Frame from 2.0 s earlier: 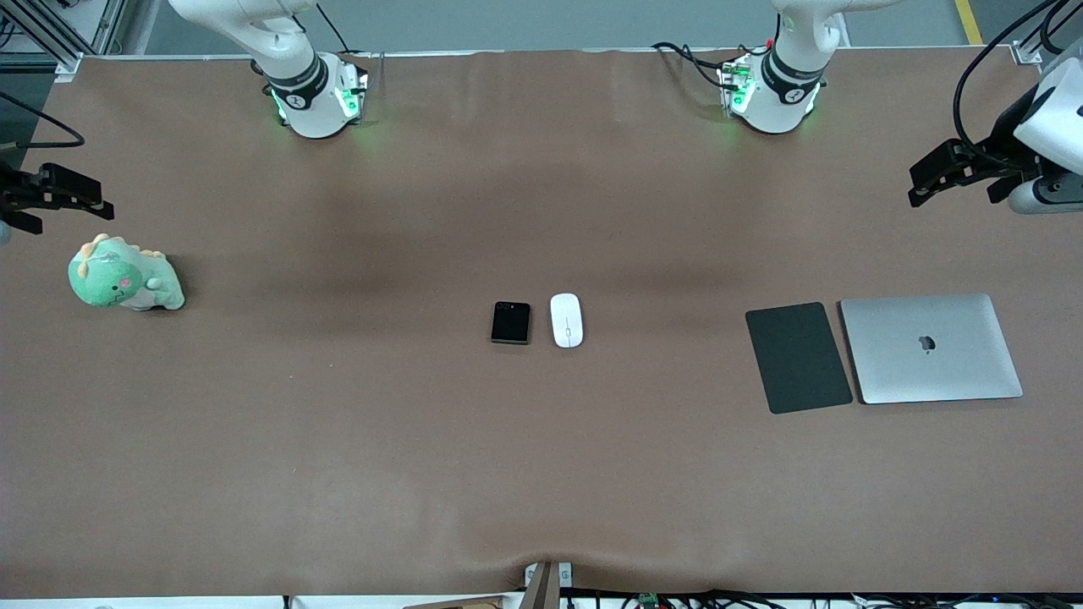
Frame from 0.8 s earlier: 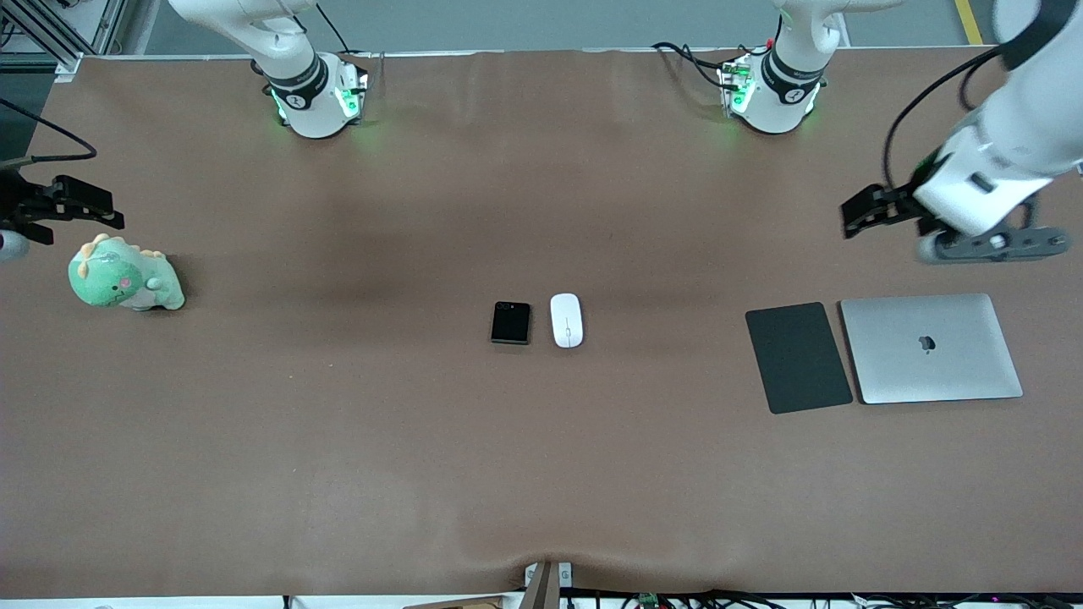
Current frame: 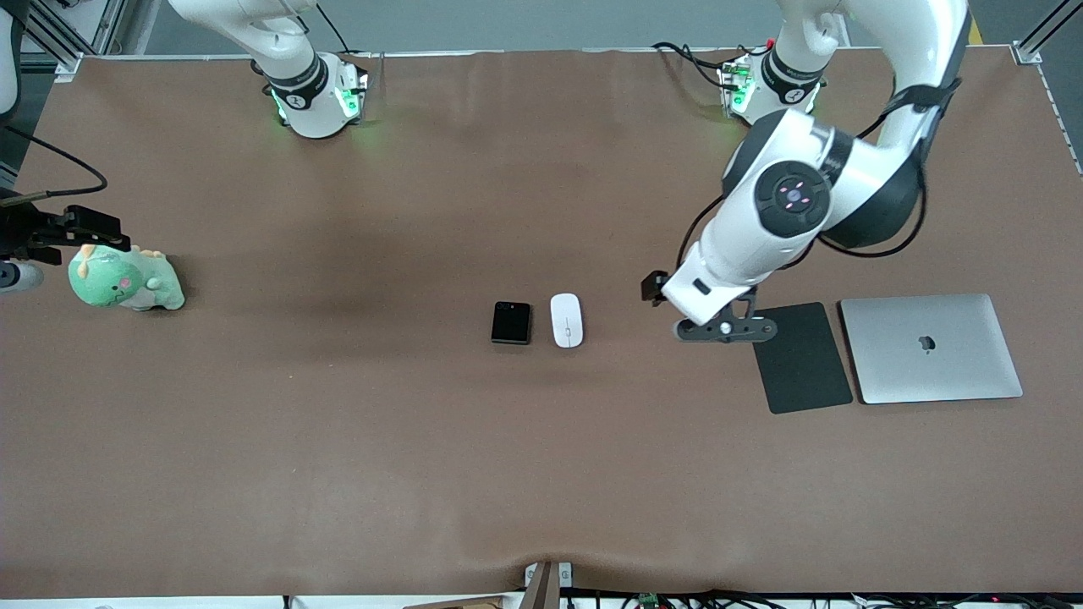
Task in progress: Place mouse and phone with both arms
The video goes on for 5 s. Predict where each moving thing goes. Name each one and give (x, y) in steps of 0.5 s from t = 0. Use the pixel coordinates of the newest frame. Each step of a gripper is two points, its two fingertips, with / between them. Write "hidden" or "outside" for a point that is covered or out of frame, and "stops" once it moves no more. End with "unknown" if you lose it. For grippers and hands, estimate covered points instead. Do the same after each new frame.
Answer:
white computer mouse: (567, 320) (567, 320) hidden hidden hidden hidden hidden hidden hidden (795, 366) (795, 362)
robot's left gripper: (654, 301)/(709, 301) (589, 318)/(638, 316) (543, 317)/(588, 316) (544, 317)/(587, 317) (545, 318)/(579, 316) (549, 321)/(576, 320) (582, 343)/(612, 339) (662, 357)/(695, 354) (725, 363)/(756, 357) (785, 369)/(814, 363) (782, 364)/(809, 358)
robot's right gripper: (64, 258)/(128, 246) (76, 273)/(138, 261) (107, 283)/(167, 270) (155, 306)/(210, 291) (201, 314)/(254, 298) (252, 317)/(305, 305) (298, 320)/(348, 309) (365, 325)/(413, 316) (411, 328)/(457, 322) (444, 333)/(489, 329) (471, 329)/(514, 327)

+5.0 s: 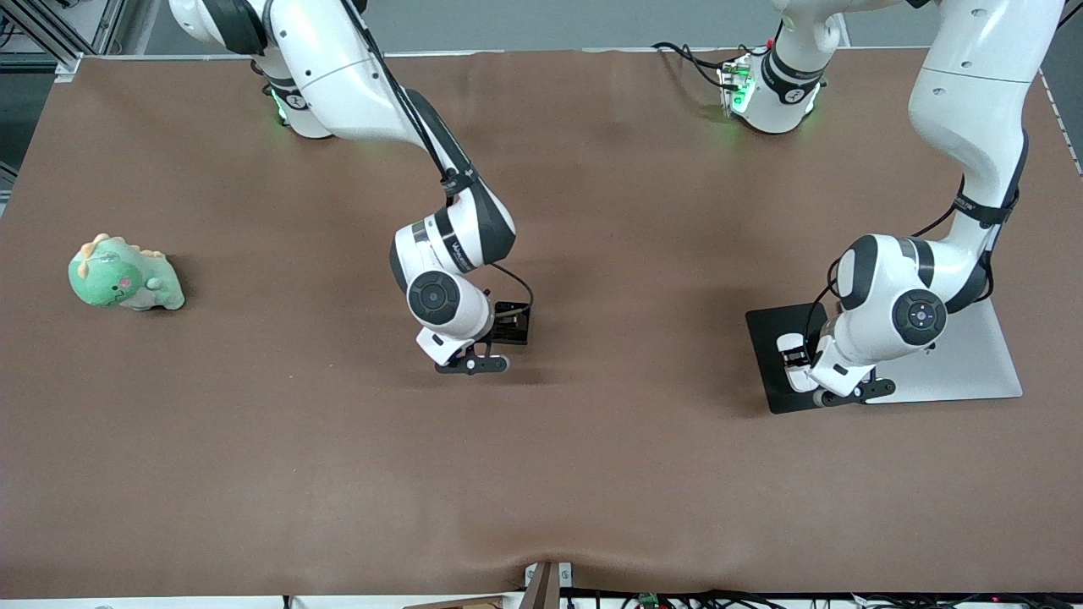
small black phone: (511, 321) (511, 321) (509, 321) (492, 324) (461, 328) (400, 329) (354, 322) (315, 321) (277, 318) (254, 309) (249, 304)
robot's left gripper: (782, 364)/(809, 358) (782, 365)/(809, 359) (786, 366)/(813, 361) (783, 366)/(811, 361) (782, 378)/(826, 372) (798, 366)/(849, 362) (839, 354)/(898, 350) (885, 293)/(954, 287) (894, 253)/(966, 247) (880, 235)/(951, 230) (889, 227)/(960, 220)
robot's right gripper: (472, 328)/(516, 327) (485, 328)/(527, 329) (493, 326)/(532, 327) (482, 318)/(518, 320) (452, 328)/(489, 332) (382, 331)/(419, 334) (338, 323)/(374, 323) (296, 327)/(332, 324) (259, 324)/(294, 321) (238, 314)/(272, 312) (233, 308)/(266, 306)

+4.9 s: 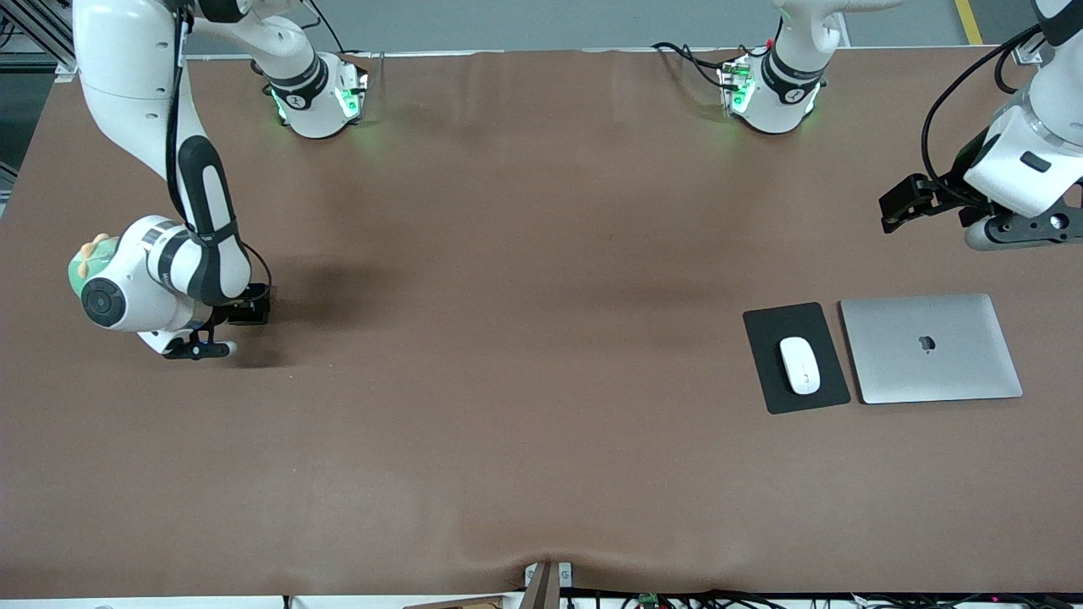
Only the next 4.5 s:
robot's left gripper: (887, 227)/(958, 222) (891, 227)/(962, 221) (890, 224)/(961, 222) (891, 220)/(963, 218) (894, 217)/(966, 216) (898, 211)/(971, 210) stops
robot's right gripper: (233, 308)/(266, 307) (231, 310)/(271, 307) (234, 326)/(275, 320) (223, 349)/(268, 340) (170, 370)/(217, 363) (88, 393)/(145, 383) (12, 347)/(75, 335) (6, 255)/(70, 245) (37, 201)/(105, 189) (45, 203)/(114, 191)

